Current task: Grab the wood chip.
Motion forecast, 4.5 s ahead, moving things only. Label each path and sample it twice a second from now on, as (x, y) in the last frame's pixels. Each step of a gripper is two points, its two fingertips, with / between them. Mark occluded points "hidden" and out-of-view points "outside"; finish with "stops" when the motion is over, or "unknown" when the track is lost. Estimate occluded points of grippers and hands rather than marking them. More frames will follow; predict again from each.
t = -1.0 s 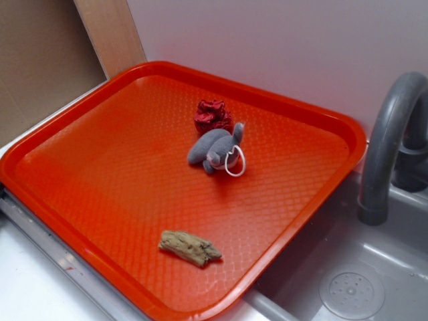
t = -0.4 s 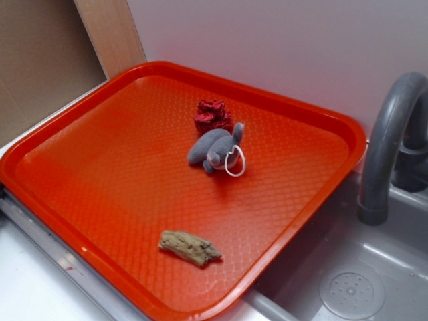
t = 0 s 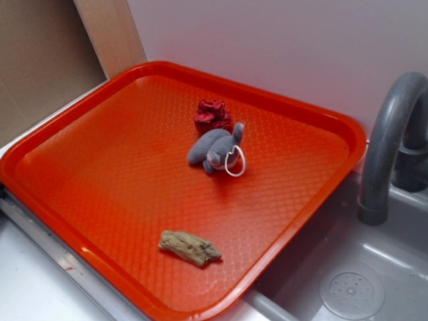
brown wood chip: (189, 248) (189, 248) (189, 248) (189, 248) (189, 248) (189, 248) (192, 246) (191, 235) (159, 209) (99, 79)
robot's right gripper: outside (64, 18)/(27, 59) (134, 115)/(79, 151) (171, 189)/(116, 226) (195, 225)/(145, 265) (215, 236)/(172, 280) (214, 241)/(177, 279) (208, 249)/(184, 273) (180, 202)/(165, 226) (118, 71)/(119, 85)

